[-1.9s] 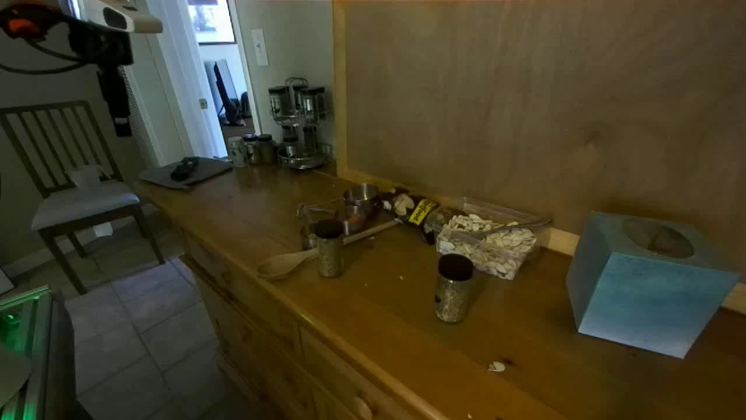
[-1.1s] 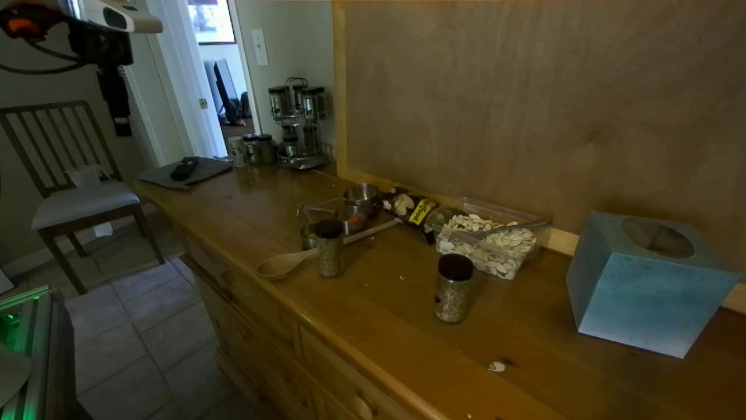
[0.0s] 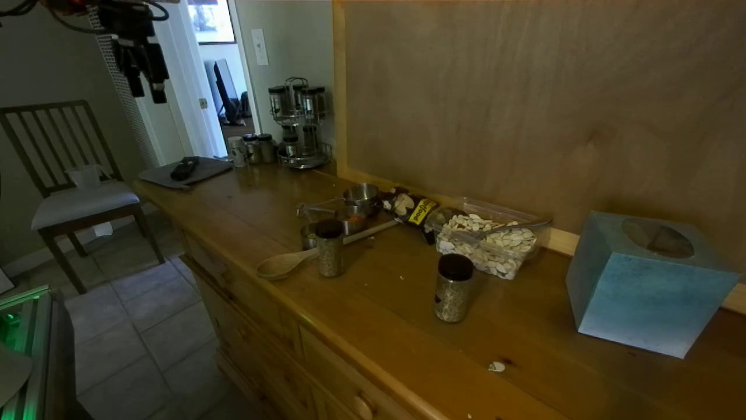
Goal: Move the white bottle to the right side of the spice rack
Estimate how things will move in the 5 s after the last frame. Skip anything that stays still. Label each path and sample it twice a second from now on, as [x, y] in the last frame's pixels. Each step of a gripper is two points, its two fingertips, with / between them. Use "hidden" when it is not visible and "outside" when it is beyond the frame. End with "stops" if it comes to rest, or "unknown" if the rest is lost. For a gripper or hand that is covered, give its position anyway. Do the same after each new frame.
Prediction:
gripper: [160, 104]/[141, 98] [174, 83]/[147, 83] [179, 85]/[151, 85] [168, 109]/[149, 103] [164, 129]/[159, 123] [172, 136]/[168, 132] [181, 138]/[178, 133] [199, 148]/[197, 140] [211, 144]/[209, 138] [220, 145]/[217, 137] [230, 150]/[227, 143]

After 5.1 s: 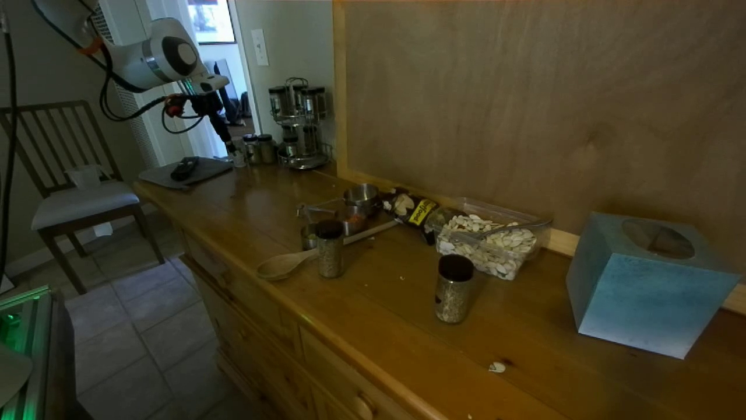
white bottle: [238, 152] [238, 152] [239, 152] [227, 152] [214, 153] [216, 157] [217, 159] [242, 160] [272, 155] [293, 157] [302, 158]
gripper: [233, 150]/[230, 144] [236, 149]/[234, 144] [237, 148]/[235, 144] [226, 143]/[224, 140] [211, 144]/[212, 143] [215, 151]/[216, 149] [212, 152]/[213, 150] [241, 155]/[239, 153] [275, 147]/[268, 144] [295, 151]/[287, 149] [306, 152]/[297, 150]

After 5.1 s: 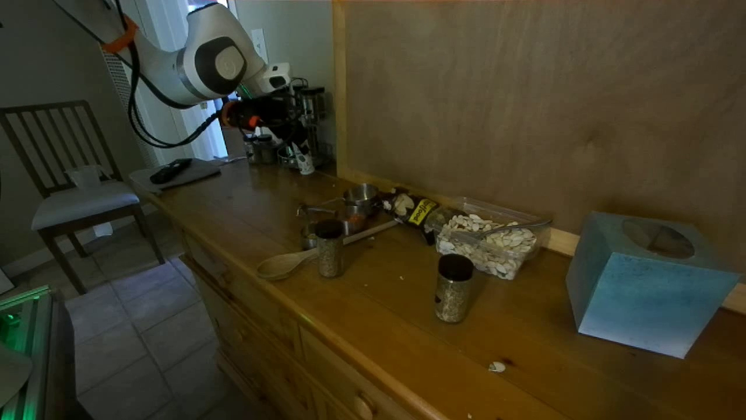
white bottle: [303, 157] [304, 157] [311, 155] [316, 155] [319, 155] [321, 155] [322, 155] [322, 157] [318, 159] stops
gripper: [306, 152]/[297, 150] [306, 153]/[297, 150] [313, 150]/[304, 148] [319, 148]/[310, 146] [323, 151]/[313, 150] [326, 151]/[315, 149] [327, 150]/[316, 149] [327, 152]/[316, 151] [328, 152]/[309, 150] [326, 152]/[301, 149] [310, 144]/[284, 141]

